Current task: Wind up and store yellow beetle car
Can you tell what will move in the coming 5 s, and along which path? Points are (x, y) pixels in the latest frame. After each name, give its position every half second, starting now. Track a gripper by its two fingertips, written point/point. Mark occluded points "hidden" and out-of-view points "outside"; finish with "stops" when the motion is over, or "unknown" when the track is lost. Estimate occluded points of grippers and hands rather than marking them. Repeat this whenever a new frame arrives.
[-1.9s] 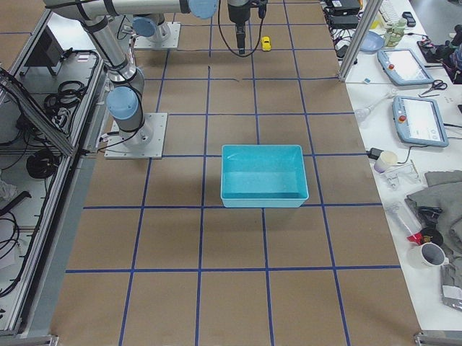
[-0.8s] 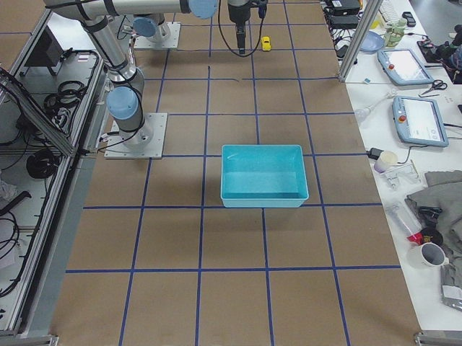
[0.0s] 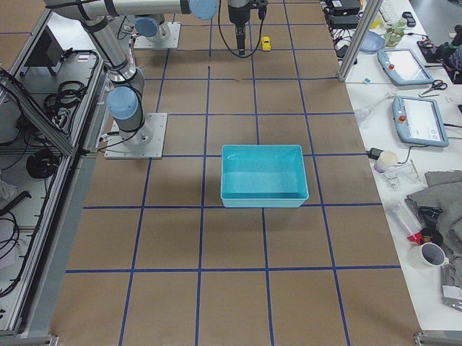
robot's left gripper: outside outside/(249, 2) outside/(248, 5) (254, 2)/(250, 10) (260, 6)/(254, 15) (272, 22)/(260, 29) (278, 32)/(263, 34) (276, 40)/(261, 40) (274, 43)/(260, 44) stops

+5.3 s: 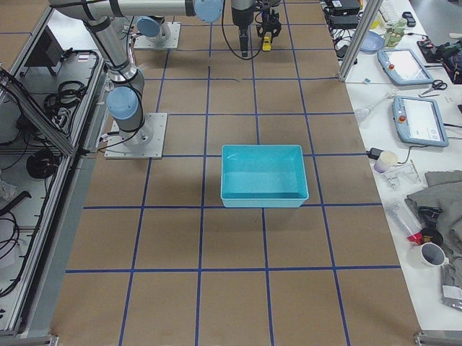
yellow beetle toy car: (266, 44) (266, 39) (266, 33) (267, 36) (271, 59) (274, 82) (278, 104) (282, 120) (286, 136) (288, 144) (288, 144)
robot's left gripper: (271, 45)/(262, 45) (270, 43)/(263, 43) (270, 36)/(263, 36) (268, 30)/(262, 30) (272, 25)/(260, 26) (275, 20)/(261, 21) (275, 11)/(261, 14) outside/(260, 2) outside outside outside
robot's right gripper: (245, 43)/(245, 57) (245, 43)/(245, 57) (245, 43)/(245, 57) (245, 43)/(245, 57) (245, 43)/(245, 57) (245, 43)/(245, 57) (245, 44)/(245, 58) (245, 44)/(245, 58) (245, 44)/(248, 58) (255, 59)/(267, 71) (267, 85)/(284, 96)

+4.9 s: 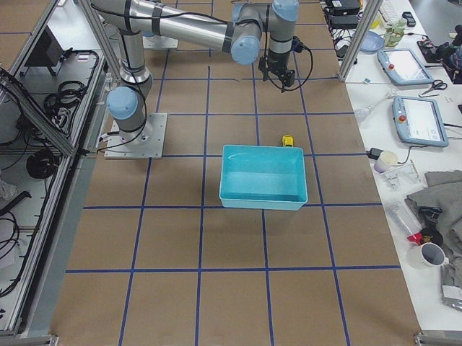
yellow beetle toy car: (288, 144) (288, 144) (288, 144) (288, 144) (288, 140) (289, 132) (290, 123) (283, 128) (266, 150) (254, 171) (252, 179)
robot's right gripper: (266, 81)/(282, 91) (276, 106)/(293, 114) (278, 125)/(298, 127) (279, 137)/(298, 139) (279, 141)/(298, 143) (285, 141)/(295, 141) (288, 121)/(298, 121) (279, 119)/(289, 119) (261, 144)/(272, 146) (246, 170)/(256, 171) (249, 177)/(259, 178)

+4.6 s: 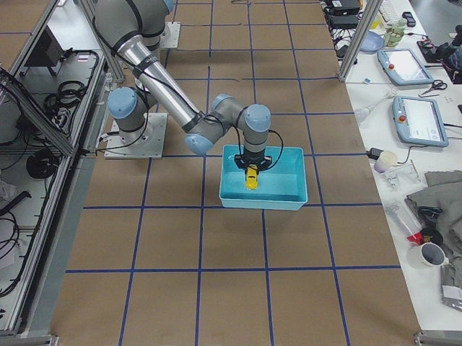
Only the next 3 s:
robot's right gripper: (246, 173)/(257, 174) (248, 176)/(259, 178) (249, 155)/(270, 159) (254, 116)/(277, 122) (249, 69)/(268, 81) (243, 44)/(256, 56) (252, 38)/(255, 52)

